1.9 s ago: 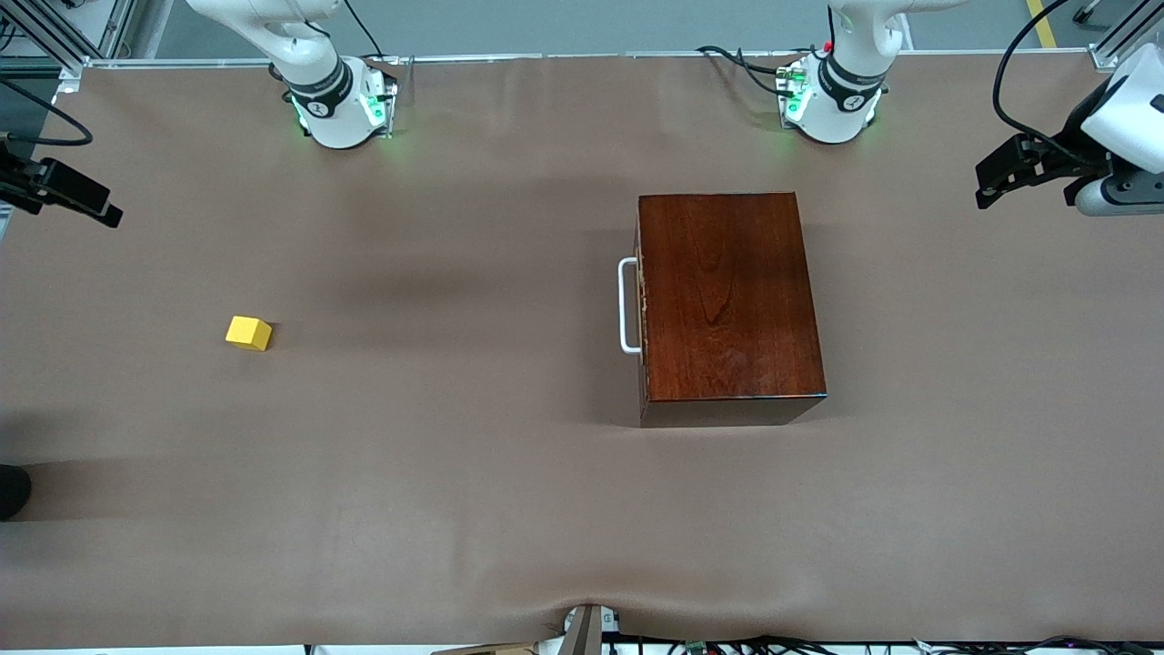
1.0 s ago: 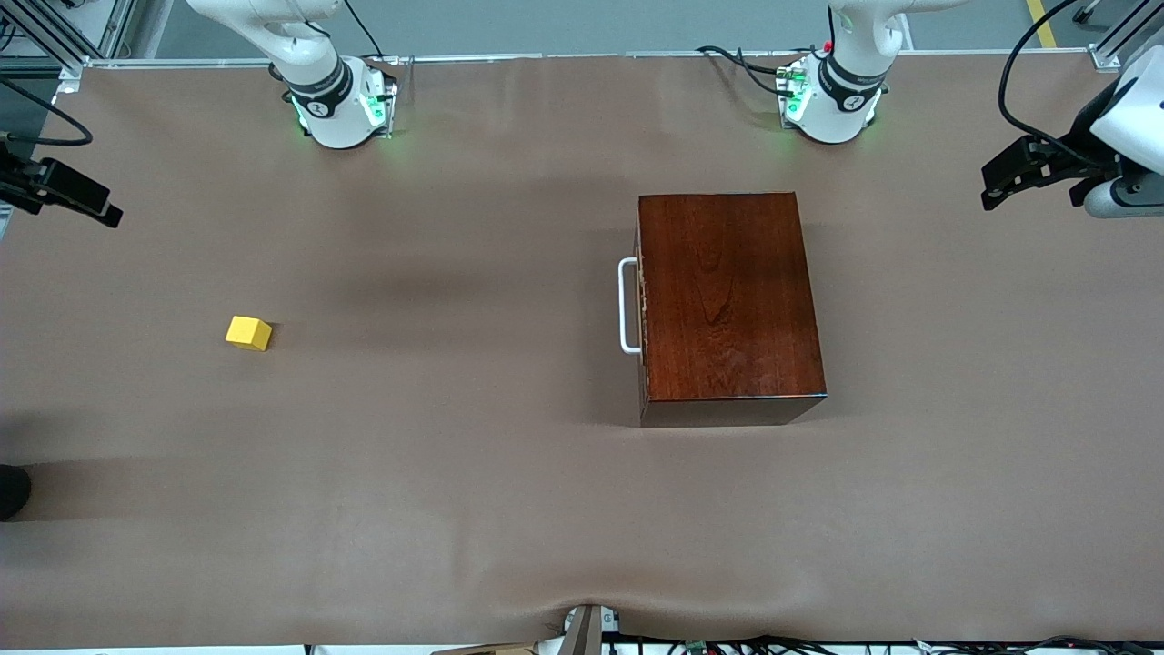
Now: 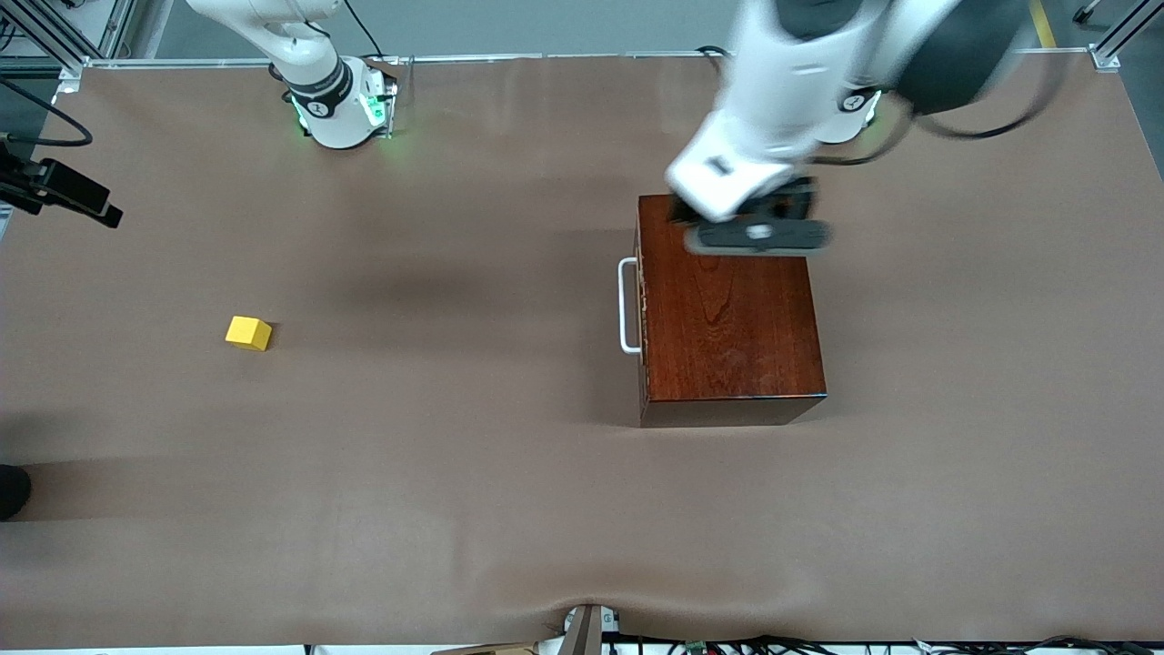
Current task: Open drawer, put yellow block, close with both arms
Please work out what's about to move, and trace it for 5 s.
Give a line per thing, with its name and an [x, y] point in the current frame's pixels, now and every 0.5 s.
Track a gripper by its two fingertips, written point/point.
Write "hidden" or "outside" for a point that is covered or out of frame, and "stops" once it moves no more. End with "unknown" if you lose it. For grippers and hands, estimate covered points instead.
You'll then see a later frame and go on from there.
wooden drawer with white handle: [715, 306] [715, 306] [715, 306] [715, 306] [714, 306] [714, 306] [713, 306] [705, 306] [693, 306] [682, 306] [674, 306]
robot's left gripper: [698, 230]/[770, 231] [577, 272]/[637, 265] [569, 298]/[623, 288] [578, 312]/[627, 301] [580, 315]/[628, 304] [575, 317]/[623, 307] [575, 318]/[623, 307] [568, 319]/[616, 309] [550, 318]/[599, 308] [539, 319]/[589, 308] [531, 319]/[580, 308]

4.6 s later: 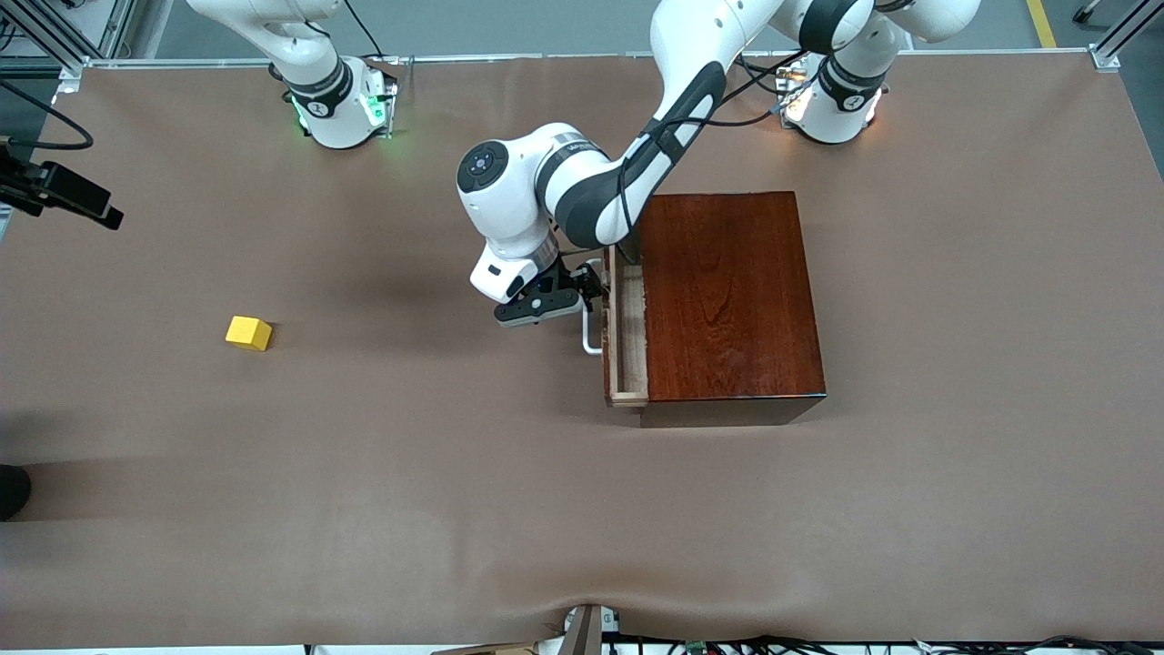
wooden drawer with white handle: [678, 306] [672, 307] [665, 307] [657, 307] [646, 307] [634, 307] stops
robot's left gripper: [536, 319]/[586, 308] [529, 319]/[579, 308] [524, 320]/[574, 308] [514, 319]/[565, 308] [497, 317]/[548, 308] [486, 316]/[537, 308] [493, 307]/[547, 295] [610, 302]/[677, 284] [803, 304]/[882, 289] [923, 283]/[1007, 275] [982, 250]/[1067, 245]
robot's right gripper: [44, 209]/[117, 222] [45, 210]/[117, 223] [46, 211]/[118, 224] [45, 211]/[117, 224] [46, 213]/[118, 225] [43, 212]/[115, 226] [39, 212]/[110, 226] [42, 216]/[112, 230] [63, 238]/[130, 253] [86, 275]/[148, 291] [103, 291]/[163, 307]

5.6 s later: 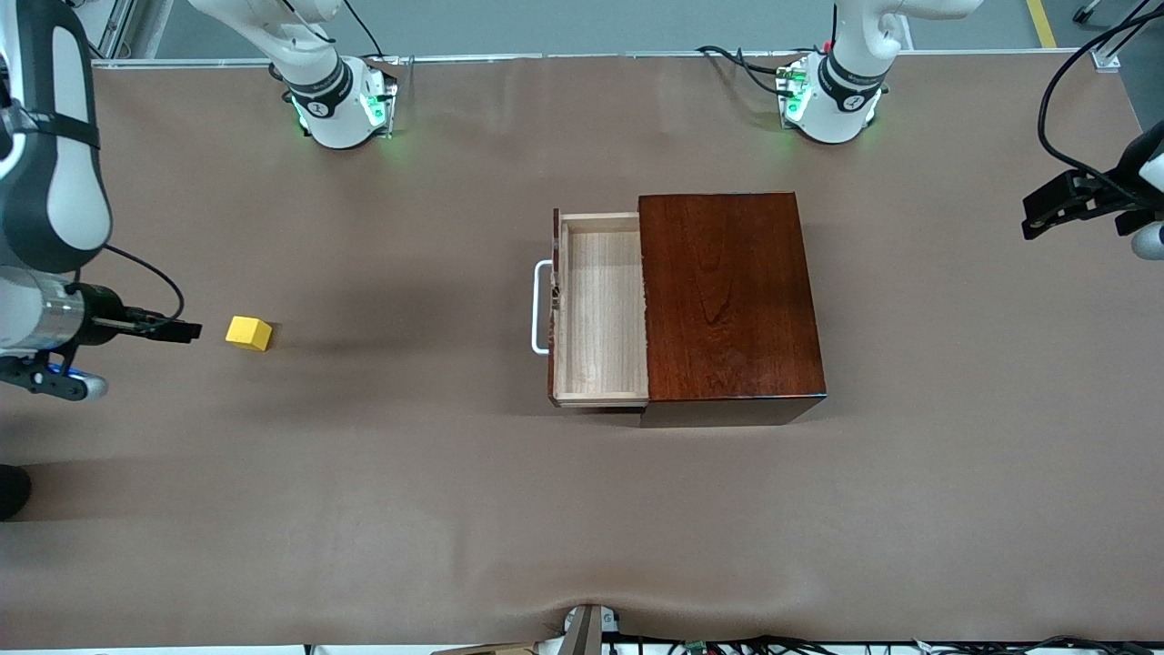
yellow block: [249, 333] [249, 333] [249, 333] [249, 333] [249, 333] [249, 333] [246, 333] [244, 331] [235, 321] [221, 301] [211, 264]
robot's left gripper: [1029, 232]/[1116, 228] [1034, 224]/[1120, 225] [1005, 202]/[1087, 207] [981, 195]/[1062, 199] [985, 196]/[1067, 198] [984, 196]/[1067, 198] [988, 196]/[1070, 198] stops
robot's right gripper: [139, 315]/[194, 330] [164, 317]/[215, 331] [182, 322]/[231, 331] [194, 323]/[241, 330] [206, 324]/[251, 330] [205, 329]/[250, 333] [216, 331]/[254, 334] [224, 331]/[249, 333] [217, 321]/[243, 324] [191, 304]/[219, 307] [189, 262]/[218, 266]

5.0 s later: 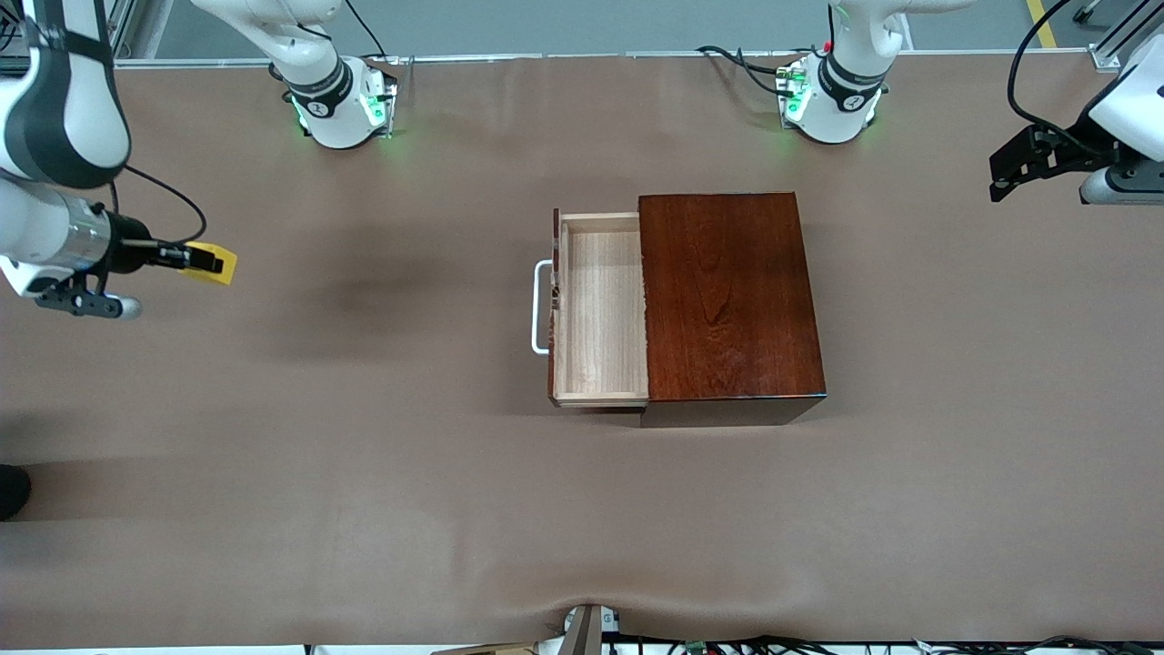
yellow block: [211, 264] [220, 237] [272, 233] [321, 235] [394, 236] [467, 245] [517, 261] [557, 273] [586, 286] [595, 292] [600, 290]
robot's right gripper: [189, 262]/[218, 266] [197, 233]/[227, 243] [249, 227]/[281, 240] [293, 229]/[322, 246] [373, 226]/[398, 248] [456, 240]/[476, 267] [501, 251]/[515, 280] [555, 265]/[566, 295] [580, 280]/[589, 309] stops

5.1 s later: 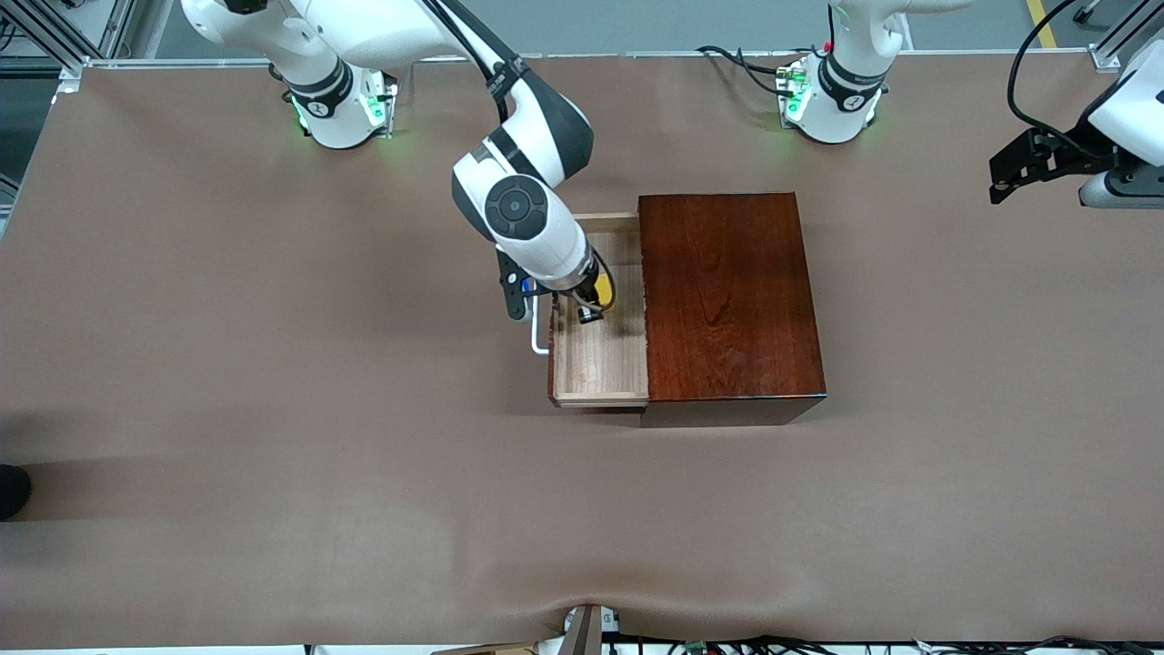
robot's left gripper: [996, 197]/[1078, 198] [996, 197]/[1078, 198] [996, 197]/[1079, 198] [999, 197]/[1081, 198] [1003, 197]/[1086, 198] [1005, 195]/[1089, 196] [1000, 194]/[1083, 196] [994, 193]/[1077, 195] [994, 189]/[1077, 192] [995, 187]/[1078, 190] [916, 185]/[994, 191]
robot's right gripper: [590, 281]/[597, 310] [595, 282]/[602, 316] [588, 273]/[598, 324] [561, 280]/[569, 336] [503, 286]/[515, 345] [449, 287]/[470, 345] [359, 284]/[395, 336] [282, 283]/[327, 327] [207, 254]/[258, 293] [132, 235]/[200, 259] [73, 243]/[148, 251]

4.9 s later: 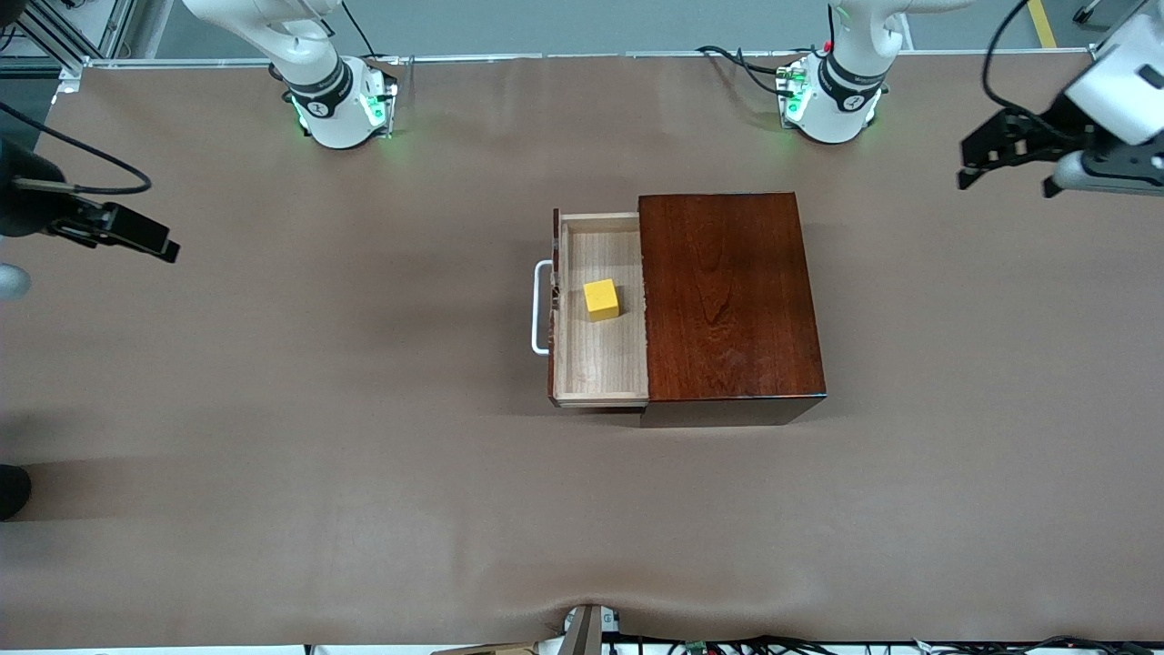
wooden drawer with white handle: [626, 307] [626, 307] [626, 307] [626, 307] [626, 307] [626, 307] [626, 307] [657, 307] [688, 306] [715, 306] [717, 306]
robot's left gripper: [961, 183]/[1040, 190] [745, 218]/[817, 215] [554, 277]/[613, 259] [482, 291]/[531, 265] [476, 306]/[514, 277] [483, 318]/[517, 287] [495, 323]/[527, 291] [520, 332]/[549, 295] [567, 333]/[591, 291] [592, 339]/[612, 294] [597, 338]/[617, 292]
robot's right gripper: [99, 240]/[172, 253] [29, 248]/[103, 250] [44, 231]/[116, 229] [40, 229]/[112, 226] [34, 229]/[108, 226] stops

